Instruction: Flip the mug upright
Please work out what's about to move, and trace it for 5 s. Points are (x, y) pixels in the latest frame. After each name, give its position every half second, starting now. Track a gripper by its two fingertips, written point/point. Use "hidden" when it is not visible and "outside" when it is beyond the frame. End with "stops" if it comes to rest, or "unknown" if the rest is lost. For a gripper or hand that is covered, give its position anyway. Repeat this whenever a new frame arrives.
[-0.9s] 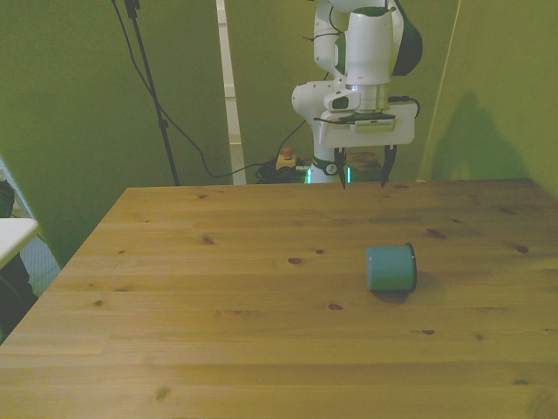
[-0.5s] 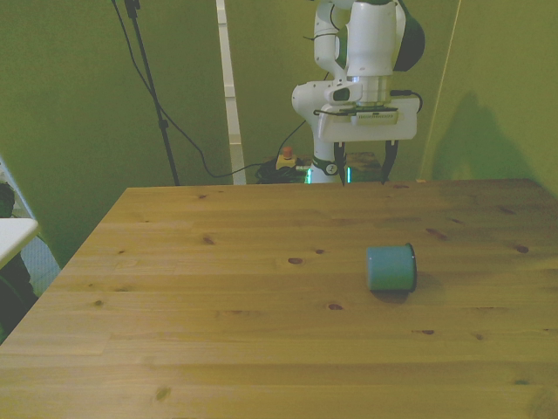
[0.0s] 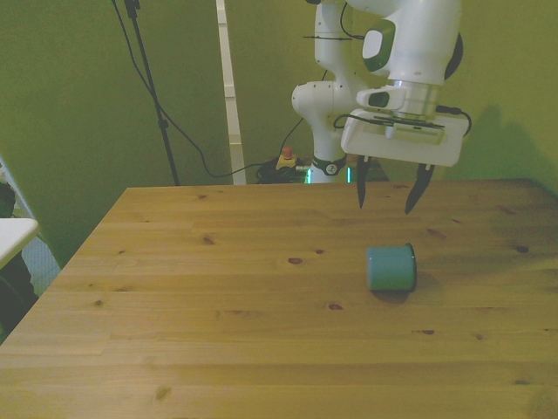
teal enamel mug: (391, 268) (391, 268) (391, 268) (391, 268) (391, 268) (391, 268) (390, 268) (388, 269) (373, 267) (362, 266) (372, 261)
gripper: (367, 208)/(410, 214) (397, 222)/(441, 231) (405, 225)/(445, 242) (397, 232)/(432, 255) (389, 227)/(417, 256) (382, 229)/(408, 260) (373, 227)/(398, 259) (370, 227)/(396, 260) (368, 234)/(387, 258) (368, 244)/(373, 250) (373, 239)/(373, 239)

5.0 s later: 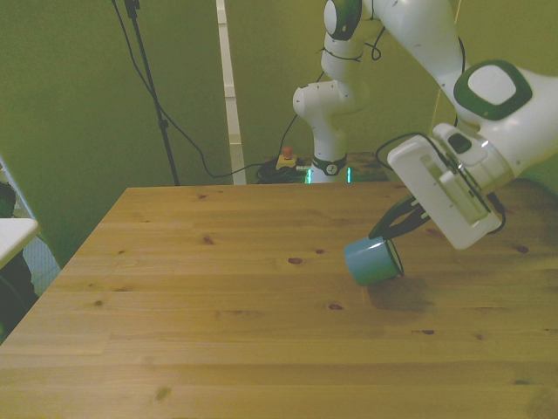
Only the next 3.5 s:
teal enamel mug: (373, 260) (403, 258) (415, 261) (422, 266) (424, 271) stops
gripper: (375, 234)/(375, 234) (391, 229)/(391, 229) (401, 242)/(401, 242) (403, 252)/(403, 252) (400, 261)/(400, 261) (399, 261)/(399, 261) (392, 252)/(400, 252) (395, 210)/(430, 210)

